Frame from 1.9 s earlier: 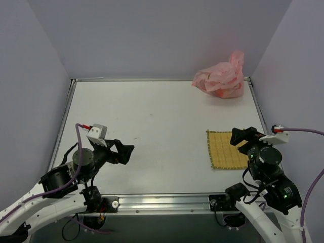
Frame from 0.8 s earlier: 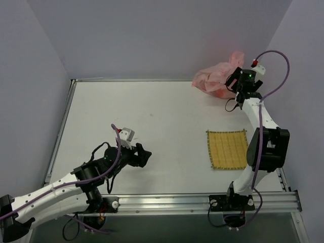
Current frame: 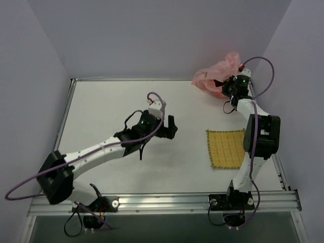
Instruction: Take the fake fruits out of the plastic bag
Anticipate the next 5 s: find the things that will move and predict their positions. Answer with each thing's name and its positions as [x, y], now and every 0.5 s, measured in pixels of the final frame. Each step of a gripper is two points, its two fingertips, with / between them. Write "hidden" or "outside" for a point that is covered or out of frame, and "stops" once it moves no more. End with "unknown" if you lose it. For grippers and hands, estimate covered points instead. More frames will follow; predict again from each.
pink plastic bag: [219, 78] [223, 90] [225, 91] [215, 93] [205, 99] [206, 104] [212, 108] [213, 109] [212, 103] [206, 108] [206, 107]
orange and green mango: hidden [218, 99] [220, 100] [209, 97] hidden [214, 106] [223, 106] hidden [217, 107] stops
bunch of dark red grapes: hidden hidden hidden hidden [201, 106] [204, 105] hidden hidden [209, 101] [205, 102] [205, 102]
robot's left gripper: [163, 124]/[177, 128] [193, 92]/[207, 98] [206, 86]/[219, 94] [195, 97]/[195, 97] [177, 113]/[177, 113] [181, 121]/[181, 121] [185, 114]/[200, 119] [203, 119]/[217, 126] [194, 112]/[194, 112] [185, 119]/[185, 119] [187, 119]/[187, 119]
robot's right gripper: [222, 87]/[222, 87] [222, 103]/[222, 103] [222, 106]/[222, 106] [219, 101]/[219, 101] [209, 103]/[209, 103] [226, 111]/[226, 111] [222, 105]/[222, 105] [226, 107]/[226, 107] [231, 110]/[231, 110] [229, 108]/[232, 111] [221, 91]/[223, 92]

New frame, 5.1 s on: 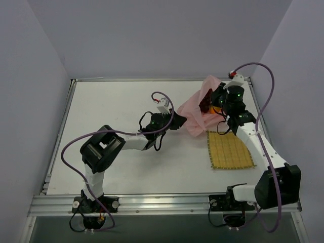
pink plastic bag: [207, 106] [207, 105] [207, 107] [209, 105] [210, 102] [211, 101] [212, 101] [213, 100] [213, 100] [212, 100] [210, 103]
smooth green apple: hidden [219, 95] [219, 95] [219, 93] [218, 92] [221, 99] [228, 120] [224, 139] [224, 141] stops
robot's left gripper: [187, 118]/[187, 118] [186, 118]/[186, 118] [189, 121]/[189, 121] [191, 118]/[191, 118] [191, 116]/[191, 116] [191, 113]/[191, 113] [189, 112]/[189, 112] [190, 112]/[190, 112] [190, 112]/[190, 112] [189, 112]/[189, 112] [188, 119]/[188, 119]
robot's right gripper: [211, 94]/[211, 94] [223, 95]/[223, 95] [214, 91]/[227, 96] [213, 93]/[224, 97] [215, 95]/[222, 97] [211, 102]/[218, 105] [223, 125]/[230, 130] [218, 140]/[225, 146] [215, 139]/[227, 149] [220, 108]/[220, 108] [208, 106]/[211, 107]

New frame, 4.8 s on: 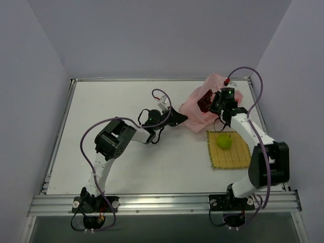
orange and green mango: hidden [214, 108] [215, 109] [216, 106] [220, 109] [234, 124] [244, 138] [237, 142] stops
robot's left gripper: [188, 117]/[188, 117] [189, 123]/[189, 123] [190, 126]/[190, 126] [190, 126]/[190, 126] [191, 123]/[191, 123] [190, 120]/[190, 120] [191, 120]/[191, 120] [190, 119]/[190, 119] [188, 121]/[188, 121] [183, 119]/[183, 119] [183, 118]/[183, 118]
robot's right gripper: [209, 106]/[210, 107] [207, 105]/[219, 109] [210, 104]/[220, 107] [210, 106]/[218, 108] [212, 94]/[220, 97] [244, 111]/[252, 118] [242, 134]/[249, 141] [238, 134]/[247, 144] [218, 107]/[220, 108] [200, 111]/[204, 112] [200, 100]/[210, 103]

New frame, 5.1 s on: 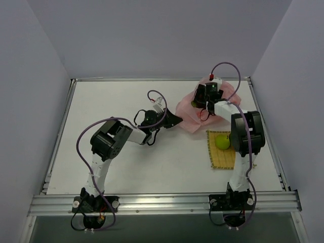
bunch of dark red grapes: [202, 99] [202, 98] [205, 94] [209, 101] [221, 116] [222, 143] [230, 154] [228, 158] [222, 160] stops
robot's left gripper: [183, 119]/[183, 119] [183, 119]/[183, 119] [183, 119]/[183, 119] [184, 114]/[184, 114] [185, 113]/[185, 113] [185, 112]/[185, 112] [187, 112]/[187, 112] [189, 114]/[189, 114] [189, 115]/[189, 115] [189, 117]/[189, 117] [188, 119]/[188, 119]
robot's right gripper: [197, 98]/[209, 102] [201, 102]/[203, 103] [204, 94]/[206, 94] [206, 99]/[208, 100] [218, 114]/[220, 114] [221, 148]/[223, 149] [232, 154]/[234, 155] [222, 151]/[232, 156] [225, 132]/[240, 140] [222, 121]/[224, 122] [207, 109]/[207, 109]

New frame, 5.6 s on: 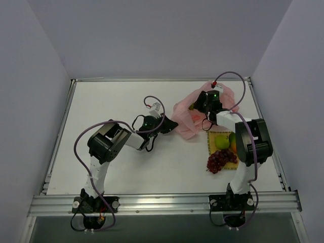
pink plastic bag: [204, 108] [196, 105] [189, 105] [192, 112] [193, 114] [193, 108] [191, 113] [189, 116] [189, 114] [191, 115] [195, 107]
bumpy green custard apple: [191, 106] [185, 105] hidden [180, 109] [184, 110] [183, 101] [182, 115] [182, 114] [181, 111] [184, 106] [196, 117]
robot's left gripper: [179, 123]/[179, 123] [176, 125]/[176, 125] [174, 126]/[174, 126] [164, 118]/[164, 118] [163, 122]/[163, 122] [164, 122]/[164, 122] [161, 124]/[161, 124] [161, 130]/[161, 130] [162, 130]/[162, 130] [162, 129]/[162, 129] [166, 114]/[166, 114]
robot's right gripper: [194, 104]/[200, 106] [179, 100]/[191, 103] [167, 102]/[172, 103] [175, 111]/[183, 113] [180, 110]/[188, 113] [177, 99]/[187, 101] [175, 112]/[186, 115] [173, 112]/[187, 113] [173, 112]/[185, 113] [176, 106]/[188, 106] [185, 114]/[198, 115]

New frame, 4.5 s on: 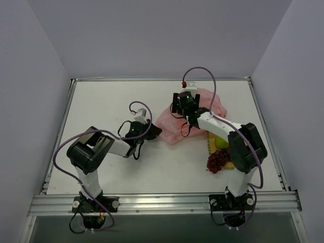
pink plastic bag: [190, 116] [195, 107] [194, 105] [194, 104] [195, 104] [195, 104] [196, 103] [201, 99] [212, 97] stops
bumpy green custard apple: [183, 105] [194, 116] [233, 141] [238, 149] [241, 155] [242, 157] stops
robot's left gripper: [162, 130]/[162, 130] [165, 115]/[165, 115] [163, 109]/[163, 109] [164, 108]/[164, 108] [165, 108]/[165, 108] [165, 109]/[165, 109] [165, 110]/[165, 110] [171, 103]/[173, 102] [176, 101]/[187, 99] [133, 83]/[149, 84] [76, 131]/[94, 132]
robot's right gripper: [176, 106]/[187, 107] [182, 114]/[195, 115] [225, 135]/[235, 145] [235, 144]/[243, 156] [236, 146]/[244, 163] [240, 132]/[249, 149] [239, 136]/[250, 151] [243, 118]/[244, 120] [233, 101]/[247, 111] [235, 100]/[251, 106] [238, 114]/[254, 116]

